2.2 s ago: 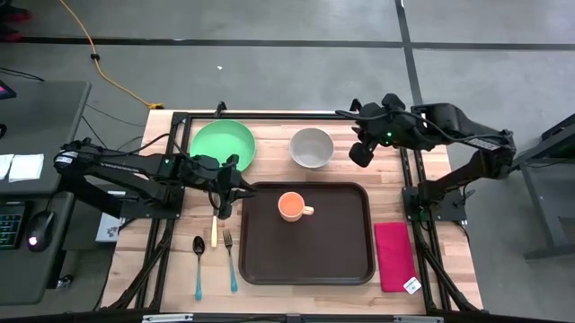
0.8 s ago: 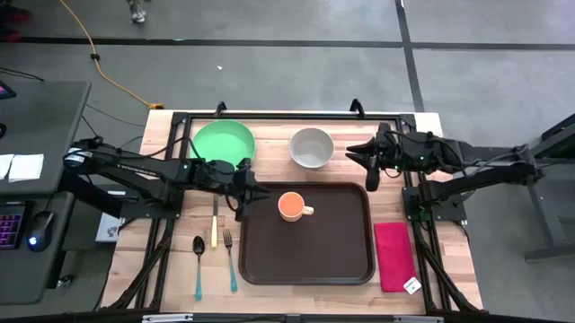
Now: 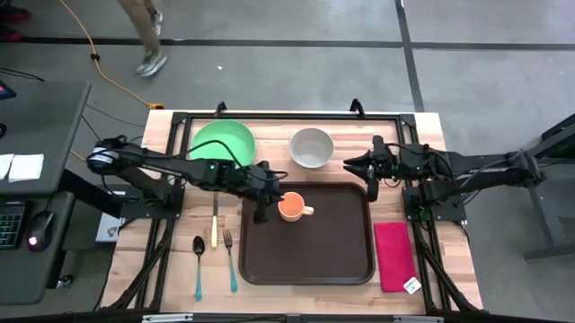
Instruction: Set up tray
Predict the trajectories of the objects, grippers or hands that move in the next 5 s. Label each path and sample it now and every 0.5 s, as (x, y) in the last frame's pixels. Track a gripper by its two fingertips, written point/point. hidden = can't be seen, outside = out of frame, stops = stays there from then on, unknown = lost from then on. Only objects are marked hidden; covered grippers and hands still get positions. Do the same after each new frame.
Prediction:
robot's right gripper: (344, 166)/(344, 163) (349, 170)/(349, 166) (352, 172)/(352, 169) stops

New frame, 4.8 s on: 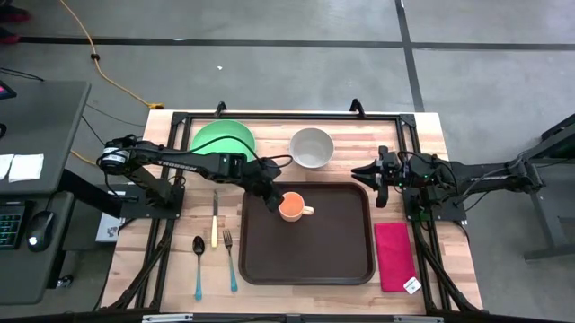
robot's left gripper: (279, 193)/(282, 196) (277, 192)/(280, 195) (285, 193)/(286, 194) (276, 176)/(277, 177) (279, 189)/(280, 190) (282, 194)/(283, 195) (288, 194)/(288, 195) (284, 194)/(284, 195) (278, 193)/(279, 194) (280, 191)/(281, 192) (278, 187)/(283, 194)

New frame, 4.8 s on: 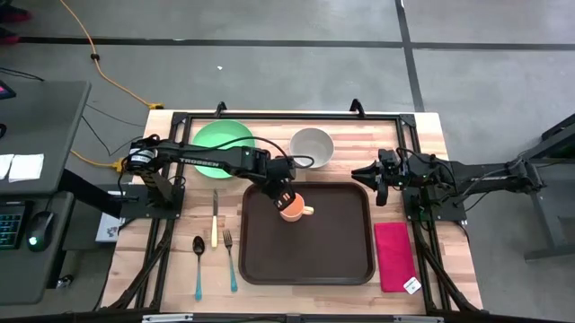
orange mug: (293, 206) (293, 206) (293, 206) (291, 206) (290, 207) (289, 209) (286, 203) (275, 200) (269, 201) stops
robot's left gripper: (279, 190)/(281, 192) (277, 186)/(284, 196) (276, 187)/(283, 198) (280, 191)/(286, 201) (279, 194)/(284, 202) (281, 197)/(282, 199) (280, 193)/(280, 193) (266, 186)/(266, 187) (266, 187)/(266, 188) (271, 190)/(271, 191) (271, 192)/(271, 192)

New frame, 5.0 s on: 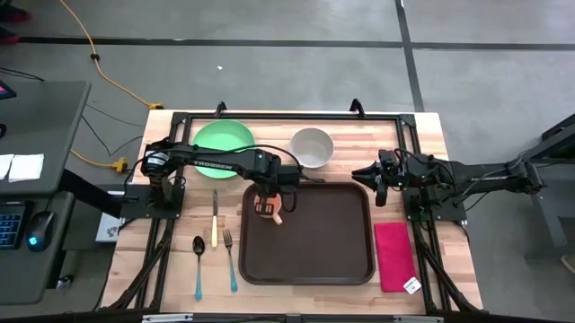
orange mug: (268, 204) (266, 203) (263, 204) (263, 203) (263, 203) (262, 200) (261, 198) stops

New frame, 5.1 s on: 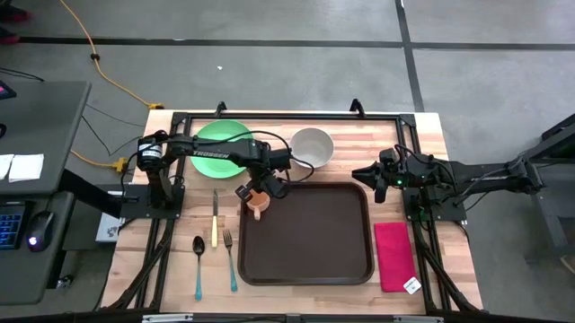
robot's left gripper: (267, 188)/(264, 191) (268, 184)/(265, 187) (269, 183)/(266, 186) (268, 182)/(265, 185) (268, 177)/(265, 180) (266, 171)/(264, 175) (260, 167)/(257, 171) (254, 167)/(252, 171) (248, 169)/(246, 173) (243, 168)/(241, 172) (233, 165)/(231, 169)

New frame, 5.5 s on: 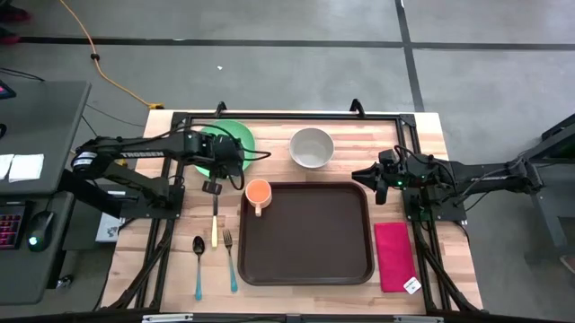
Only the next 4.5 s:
robot's left gripper: (229, 165)/(228, 170) (231, 165)/(229, 169) (231, 164)/(229, 171) (233, 156)/(231, 169) (231, 161)/(229, 174) (231, 169)/(230, 181) stops

